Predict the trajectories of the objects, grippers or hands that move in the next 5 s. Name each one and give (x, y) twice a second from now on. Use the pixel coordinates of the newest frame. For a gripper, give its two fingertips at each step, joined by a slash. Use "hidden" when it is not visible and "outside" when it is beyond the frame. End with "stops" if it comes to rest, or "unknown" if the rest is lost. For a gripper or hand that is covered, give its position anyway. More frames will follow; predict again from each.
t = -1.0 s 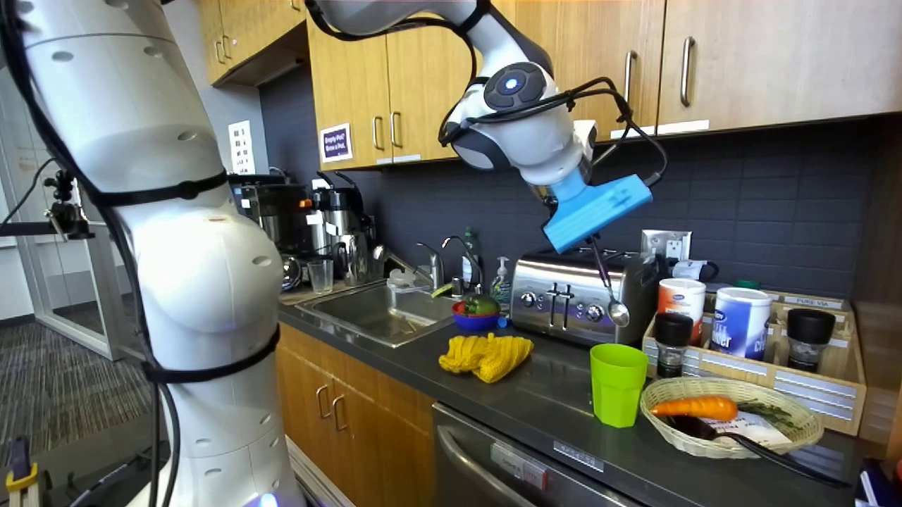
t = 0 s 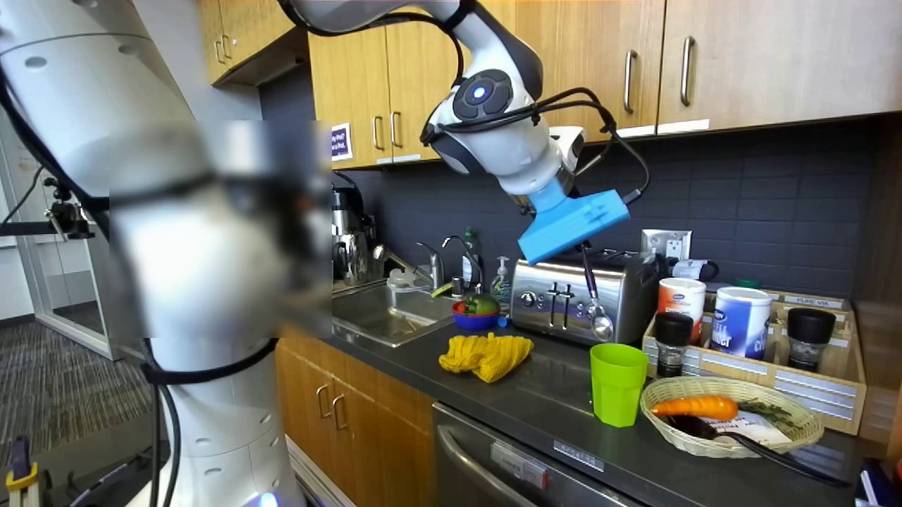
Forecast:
metal spoon with dark handle: (593, 297) (591, 301) (592, 305) (594, 309) (594, 316) (593, 321) (592, 324) (601, 334) (609, 356) (614, 360) (618, 365)
gripper: (586, 245)/(579, 248) (582, 250)/(575, 253) (580, 251)/(573, 254) (583, 254)/(576, 257) (592, 264)/(584, 266) (588, 271)/(581, 274) (588, 272)/(581, 274) (599, 280)/(591, 282) (607, 295)/(587, 299) (616, 283)/(571, 294) (546, 261)/(510, 275)

